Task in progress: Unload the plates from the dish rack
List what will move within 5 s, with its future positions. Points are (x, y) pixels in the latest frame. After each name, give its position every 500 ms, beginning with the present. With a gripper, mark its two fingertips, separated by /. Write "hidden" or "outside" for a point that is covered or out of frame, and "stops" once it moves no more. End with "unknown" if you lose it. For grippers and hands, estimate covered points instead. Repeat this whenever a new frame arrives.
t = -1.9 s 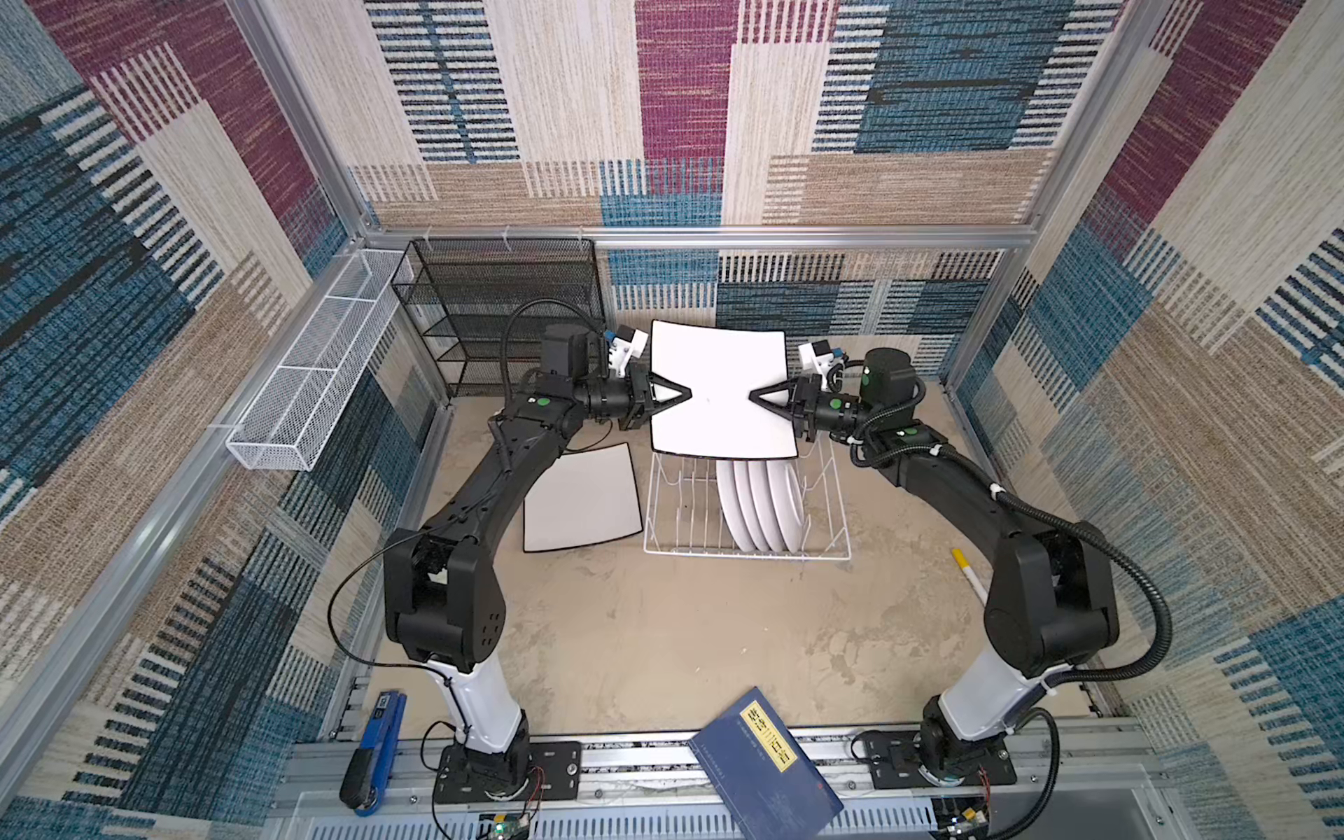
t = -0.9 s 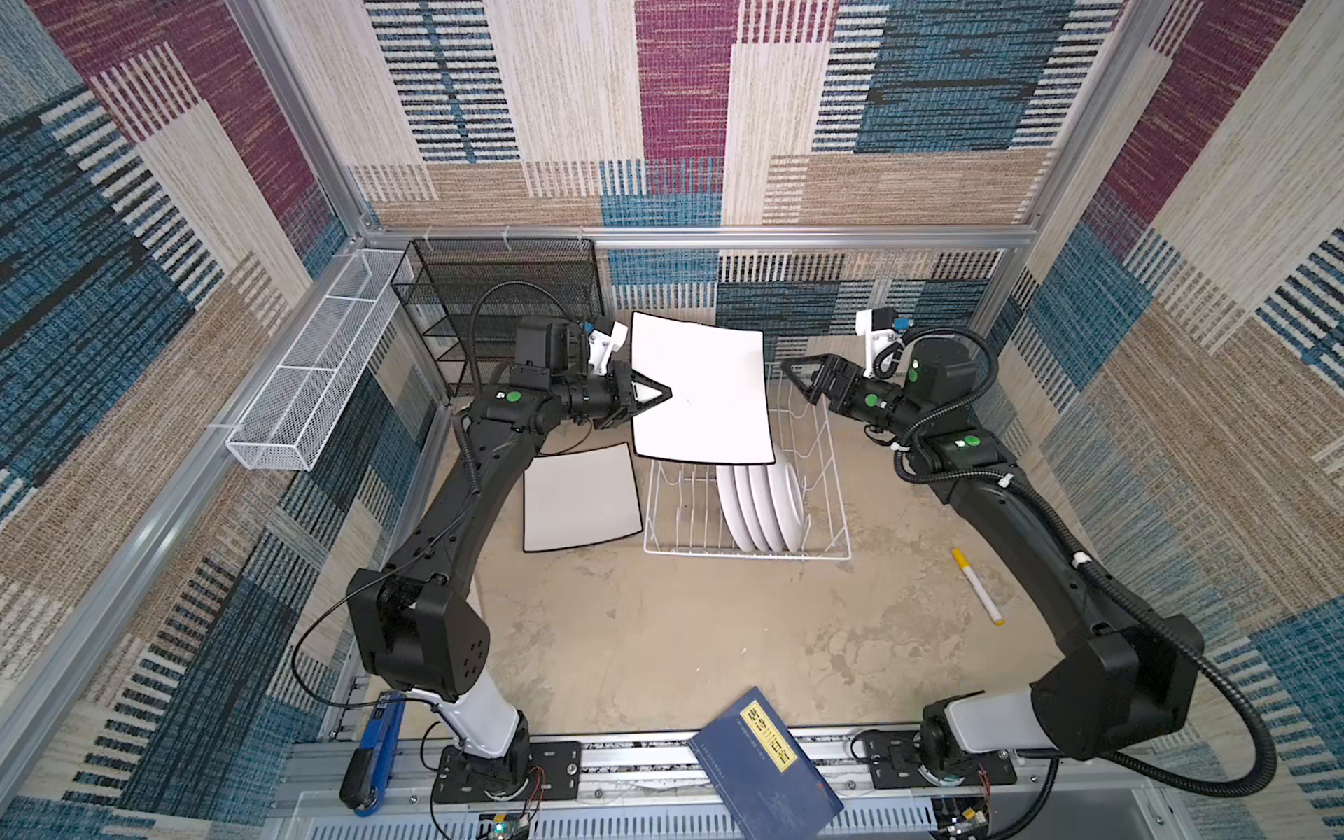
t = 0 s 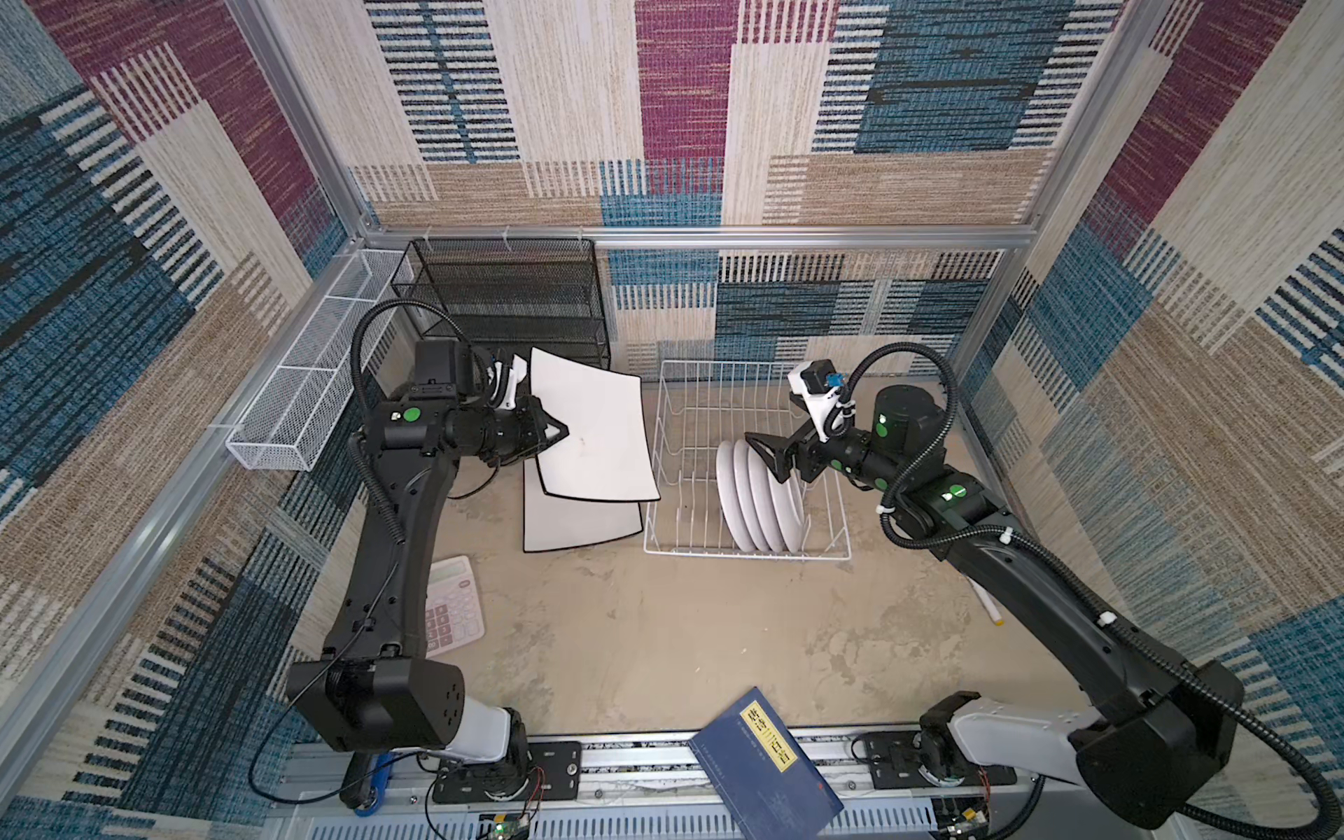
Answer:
white square plate with black rim: (592, 428) (559, 464) (569, 481) (576, 472) (578, 474) (578, 478) (577, 483) stops
robot's left gripper: (562, 434)/(568, 431) (528, 469)/(533, 466) (538, 484)/(543, 480) (548, 474)/(551, 471) (549, 477)/(553, 474) (549, 485)/(552, 481) (535, 499)/(545, 489) (528, 497)/(542, 486) (522, 502)/(538, 490) (507, 478)/(533, 463) (530, 439)/(571, 429)
robot's right gripper: (748, 434)/(790, 396) (743, 453)/(782, 412) (742, 456)/(781, 416) (743, 457)/(782, 418) (743, 458)/(783, 419) (743, 458)/(783, 419) (742, 456)/(782, 417) (742, 456)/(781, 417) (741, 457)/(780, 418) (747, 453)/(790, 418) (772, 436)/(825, 409)

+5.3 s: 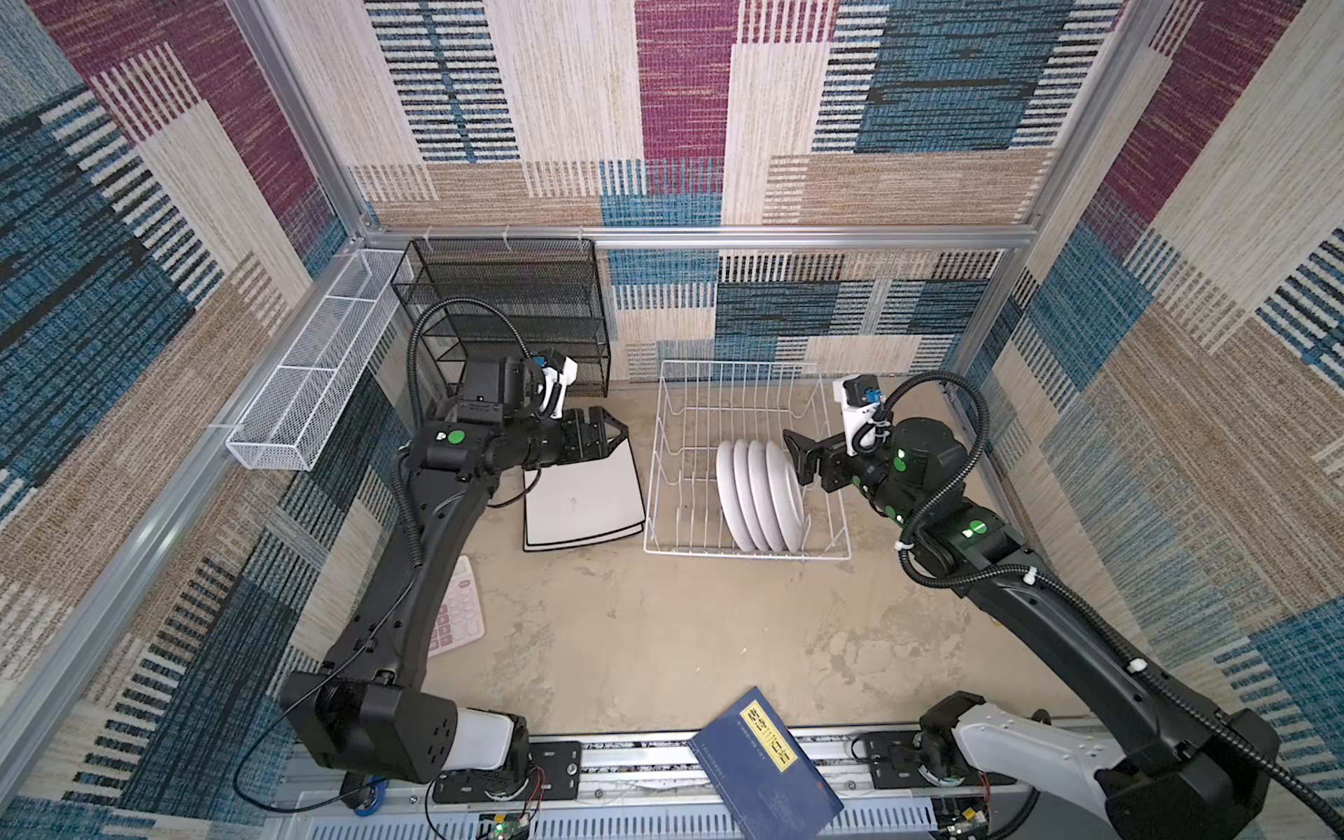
robot's left gripper: (586, 440)/(627, 433) (653, 468)/(689, 457) (695, 474)/(723, 466) (709, 478)/(729, 472) (723, 489)/(736, 485) (734, 485)/(740, 482) (737, 482)/(741, 480) (749, 477)/(753, 476) (755, 475)/(758, 474) (753, 470)/(757, 468) (743, 457)/(746, 455)
robot's right gripper: (785, 433)/(840, 412) (778, 456)/(827, 436) (789, 457)/(834, 445) (788, 452)/(833, 440) (785, 444)/(830, 432) (785, 444)/(830, 433) (784, 440)/(828, 428) (785, 438)/(830, 427) stops

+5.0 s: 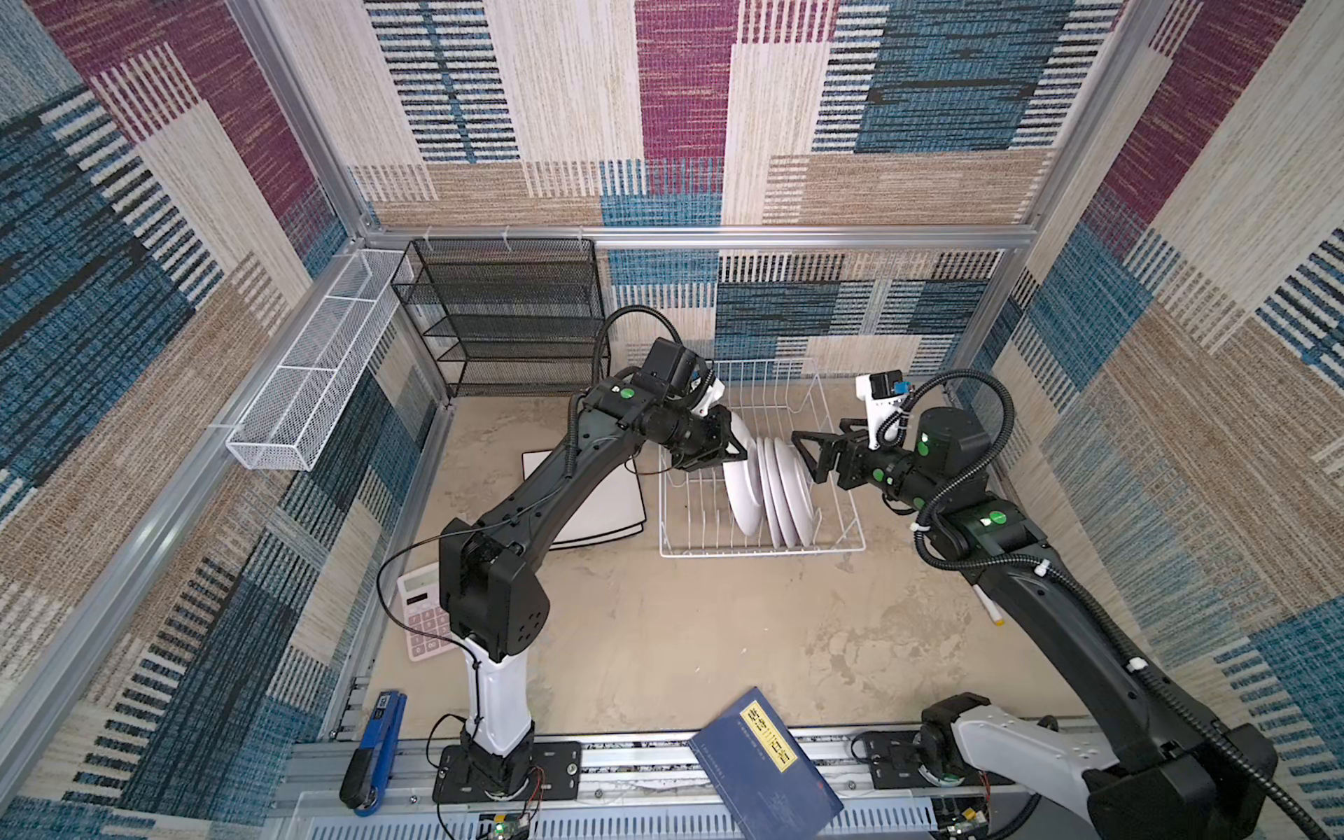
round white plate with black emblem: (741, 472) (723, 462) (693, 423) (671, 395) (687, 407) (711, 423) (720, 429) (723, 427) (725, 420) (738, 411) (752, 401)
robot's left gripper: (743, 457)/(746, 455) (724, 451)/(728, 450) (699, 413)/(703, 412) (670, 408)/(674, 410) (682, 447)/(685, 451) (706, 453)/(708, 457) (715, 458)/(717, 462) (720, 460)/(720, 464) (716, 435)/(723, 468) (697, 415)/(729, 467) (627, 384)/(673, 392)
robot's right gripper: (794, 435)/(840, 424) (795, 434)/(840, 425) (795, 414)/(838, 416) (783, 390)/(817, 404) (760, 378)/(790, 395) (750, 392)/(774, 410) (745, 413)/(761, 427) (746, 428)/(753, 434) (750, 424)/(752, 428) (773, 410)/(775, 413) (776, 407)/(779, 410)

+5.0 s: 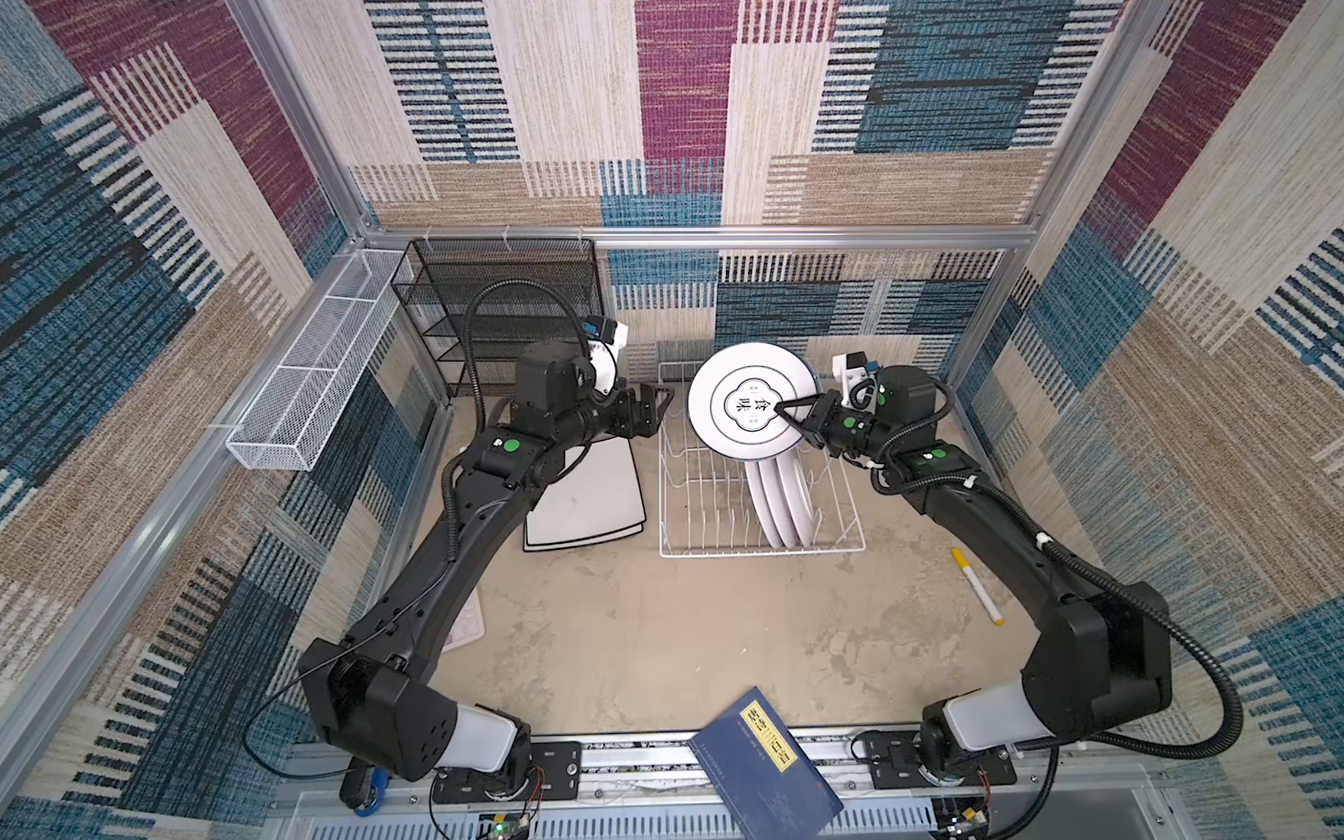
round white plate with black emblem: (752, 401) (744, 404) (735, 405) (734, 403) (733, 401) (716, 428) (689, 531) (668, 605) (662, 627) stops
robot's left gripper: (627, 384)/(673, 392) (671, 408)/(697, 395) (701, 413)/(713, 406) (704, 415)/(706, 413) (699, 409)/(701, 408) (679, 434)/(682, 432) (651, 533)/(654, 531) (630, 611)/(633, 610) (627, 634)/(630, 632) (634, 630)/(637, 627) (637, 636)/(643, 631)
robot's right gripper: (776, 407)/(779, 410) (768, 411)/(771, 413) (760, 407)/(762, 410) (759, 410)/(761, 412) (776, 395)/(793, 402) (802, 403)/(843, 386) (784, 488)/(817, 437) (769, 549)/(792, 490) (770, 554)/(793, 494) (766, 543)/(792, 486) (763, 533)/(792, 478)

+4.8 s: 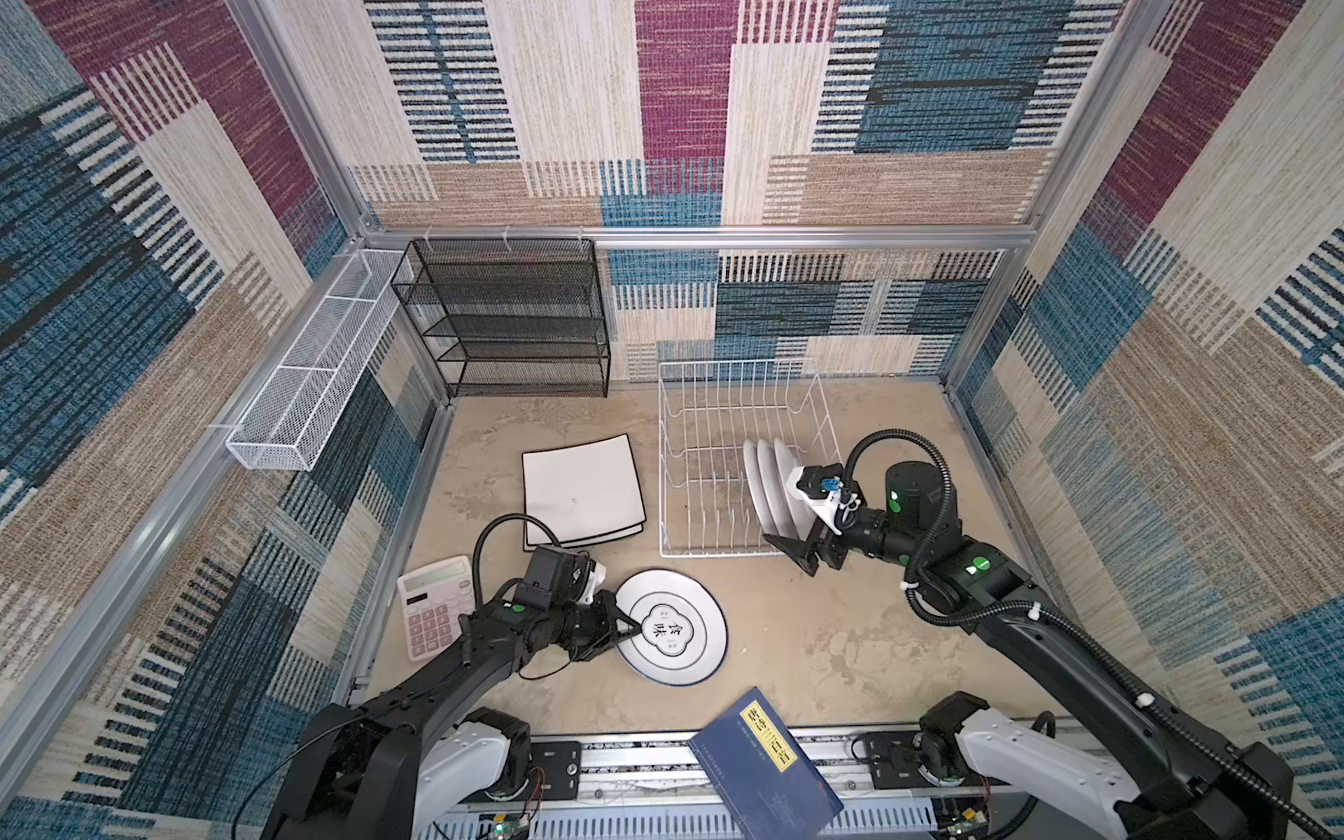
robot's left gripper: (637, 633)/(640, 630) (626, 644)/(644, 629) (607, 642)/(636, 622) (598, 587)/(631, 570) (640, 503)/(672, 491) (710, 476)/(735, 470) (740, 479)/(755, 474) (756, 476)/(762, 474) (765, 472)/(767, 471) (771, 462)/(774, 460) (765, 457)/(768, 455)
robot's right gripper: (765, 536)/(792, 480) (762, 529)/(791, 475) (764, 526)/(795, 471) (778, 503)/(820, 458) (791, 499)/(839, 466) (811, 493)/(860, 472) (815, 489)/(864, 469) (815, 483)/(864, 463) (814, 479)/(862, 459) (813, 470)/(860, 451) (815, 464)/(863, 445)

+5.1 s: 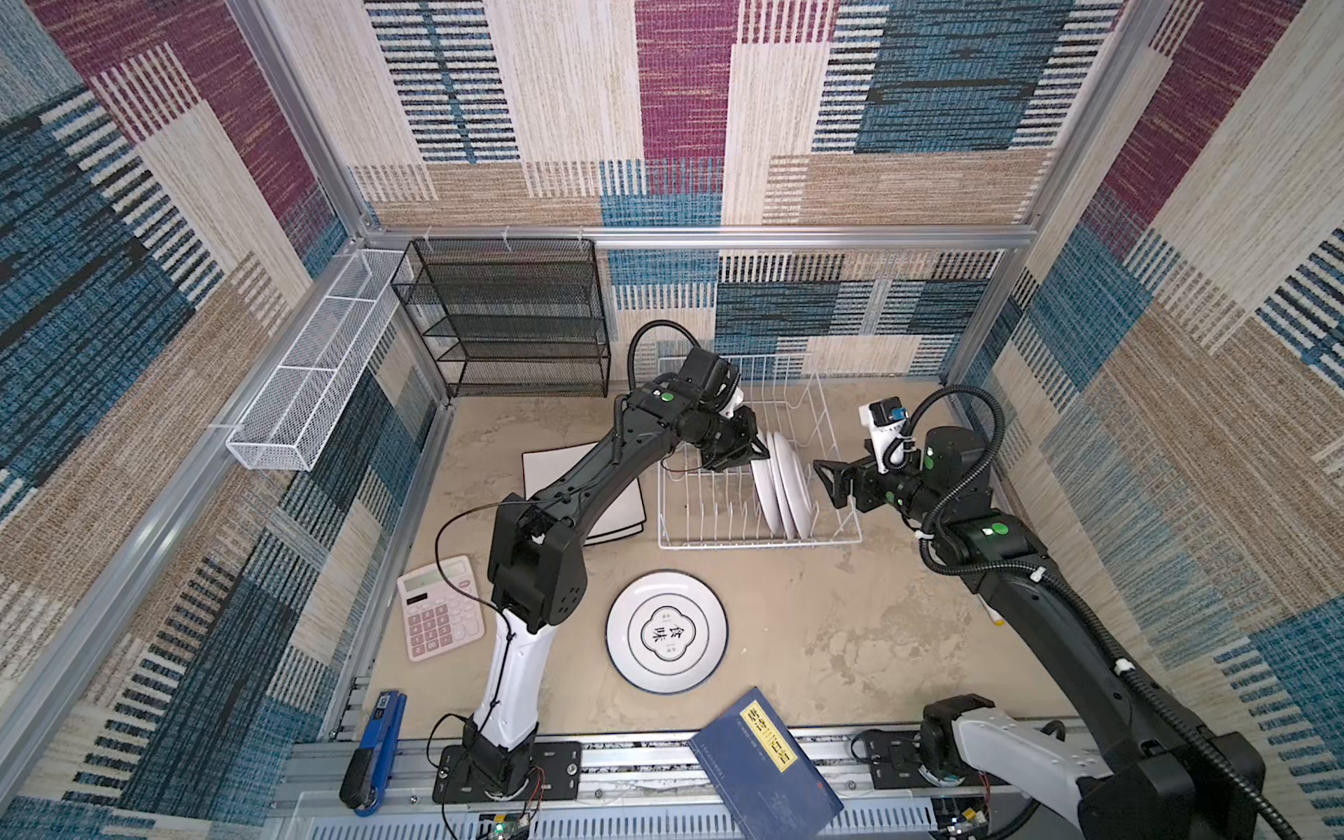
round white plate with red characters: (766, 481) (761, 472) (748, 458) (730, 442) (712, 423) (686, 402) (709, 416) (722, 423) (735, 430) (736, 426) (739, 416)
robot's left gripper: (765, 456)/(768, 454) (761, 448)/(764, 446) (748, 441)/(751, 439) (731, 429)/(735, 427) (716, 419)/(719, 419) (687, 431)/(690, 433) (701, 449)/(704, 453) (720, 462)/(722, 466) (730, 467)/(731, 471) (730, 468)/(730, 472) (722, 432)/(737, 478)
robot's right gripper: (815, 463)/(864, 444) (817, 461)/(867, 443) (819, 454)/(869, 437) (821, 433)/(870, 421) (807, 412)/(847, 414) (785, 382)/(806, 399) (775, 382)/(794, 400) (761, 401)/(783, 418) (754, 422)/(770, 434) (760, 432)/(762, 435) (768, 417)/(770, 420)

